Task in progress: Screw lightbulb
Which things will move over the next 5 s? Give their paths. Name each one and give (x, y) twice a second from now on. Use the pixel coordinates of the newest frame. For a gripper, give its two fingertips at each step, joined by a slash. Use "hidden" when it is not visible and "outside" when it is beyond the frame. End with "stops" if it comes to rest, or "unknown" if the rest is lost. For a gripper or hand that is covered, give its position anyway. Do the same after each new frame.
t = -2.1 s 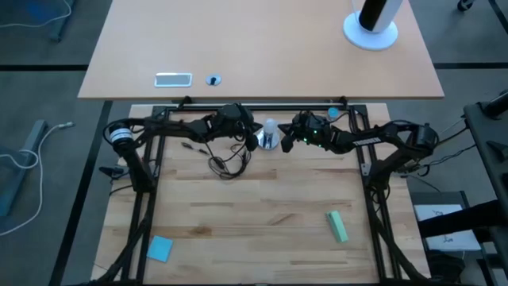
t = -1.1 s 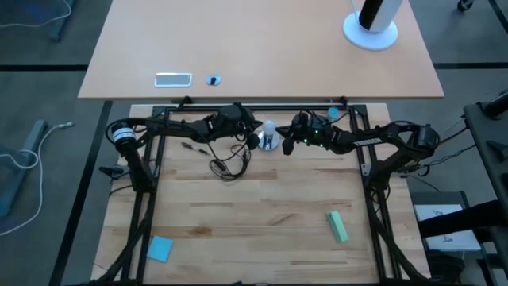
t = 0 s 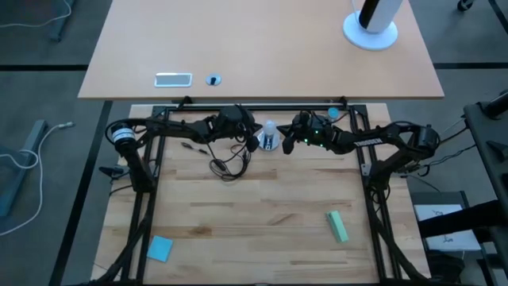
white light bulb: (270, 128) (271, 129) (268, 129) (269, 129) (270, 129) (271, 129) (279, 127) (288, 125) (297, 123) stops
robot's left gripper: (263, 129)/(263, 129) (264, 131)/(264, 131) (260, 121)/(260, 121) (262, 122)/(262, 122) (265, 126)/(265, 126) (264, 130)/(264, 130) (262, 127)/(262, 127) (257, 129)/(257, 129) (254, 131)/(254, 131) (252, 138)/(252, 138) (241, 148)/(241, 148)
robot's right gripper: (277, 127)/(277, 127) (279, 127)/(279, 127) (277, 129)/(277, 129) (275, 131)/(275, 131) (277, 130)/(277, 130) (278, 127)/(278, 127) (277, 131)/(277, 131) (280, 131)/(280, 131) (291, 137)/(291, 137) (292, 137)/(292, 137) (290, 142)/(290, 142)

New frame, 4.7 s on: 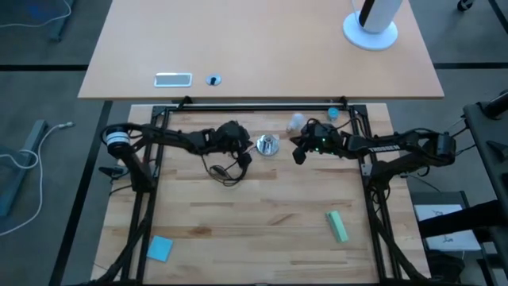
robot's left gripper: (252, 145)/(252, 145) (228, 145)/(228, 145) (208, 142)/(208, 142) (191, 137)/(191, 137) (194, 140)/(194, 140) (202, 152)/(202, 152) (207, 159)/(207, 159) (206, 157)/(206, 157) (208, 159)/(208, 159) (210, 161)/(210, 161) (211, 163)/(211, 163)
robot's right gripper: (289, 140)/(289, 140) (299, 141)/(299, 141) (322, 146)/(322, 146) (335, 147)/(335, 147) (337, 150)/(337, 150) (329, 158)/(329, 158) (324, 162)/(324, 162) stops

